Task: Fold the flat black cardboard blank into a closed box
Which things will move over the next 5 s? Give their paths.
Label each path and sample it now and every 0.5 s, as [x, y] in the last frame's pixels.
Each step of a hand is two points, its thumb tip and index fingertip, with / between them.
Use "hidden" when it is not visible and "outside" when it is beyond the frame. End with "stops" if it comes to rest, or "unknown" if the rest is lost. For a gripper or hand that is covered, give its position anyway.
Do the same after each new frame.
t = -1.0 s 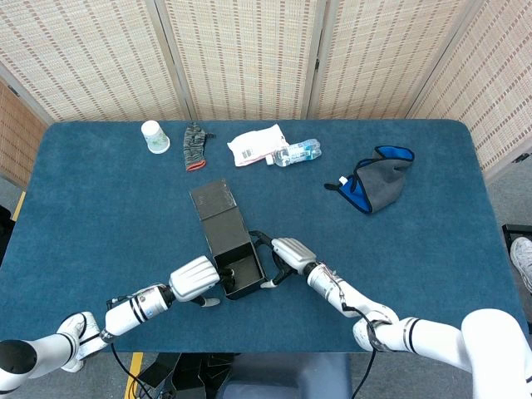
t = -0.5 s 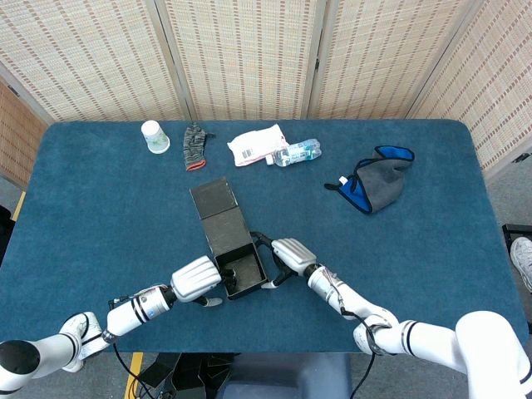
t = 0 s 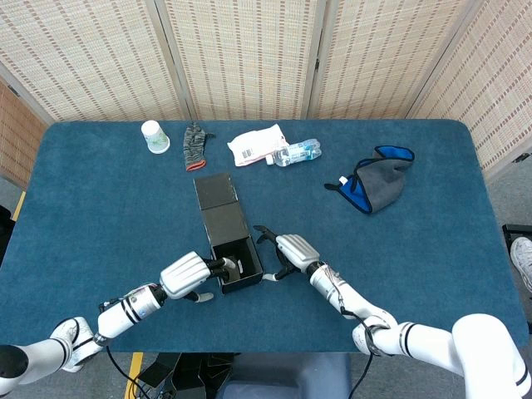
black cardboard box: [227, 233] [234, 230] [235, 231] [235, 231] [235, 231] [235, 231] [235, 231] [237, 231] [237, 232] [237, 234] [241, 239]
left robot hand: [213, 295]/[235, 265] [185, 287]/[205, 241] [172, 285]/[181, 230] [183, 284]/[188, 229] [201, 283]/[209, 230] [209, 287]/[216, 235] [218, 288]/[216, 239] [221, 288]/[218, 241] [221, 290]/[217, 243] [220, 295]/[217, 245] [223, 298]/[221, 249]
right robot hand: [263, 277]/[254, 227] [262, 283]/[255, 233] [274, 274]/[268, 219] [297, 255]/[296, 192] [307, 257]/[308, 192] [311, 257]/[313, 193] [316, 256]/[319, 194] [317, 255]/[322, 193] [309, 251]/[318, 195] [277, 242]/[289, 198] [245, 238]/[262, 200]

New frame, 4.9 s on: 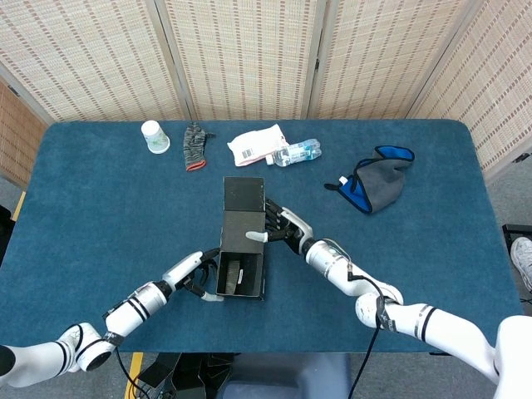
black cardboard box: [243, 238] [236, 244] [232, 268] [233, 275] [236, 273] [234, 268] [234, 265] [232, 263] [231, 263] stops
left robot hand: [224, 299]/[222, 249] [222, 294]/[218, 246] [212, 292]/[222, 245] [210, 290]/[225, 244] [215, 286]/[224, 240] [216, 285]/[219, 239] [217, 284]/[219, 237] [218, 285]/[218, 236] [208, 291]/[210, 239] [188, 299]/[197, 246] [181, 299]/[191, 244]
right robot hand: [246, 234]/[264, 199] [243, 254]/[252, 200] [247, 285]/[236, 226] [247, 293]/[229, 232] [251, 289]/[232, 239] [252, 283]/[227, 240] [253, 281]/[229, 242] [254, 279]/[229, 244] [253, 278]/[227, 244] [251, 277]/[224, 246] [252, 273]/[226, 241]

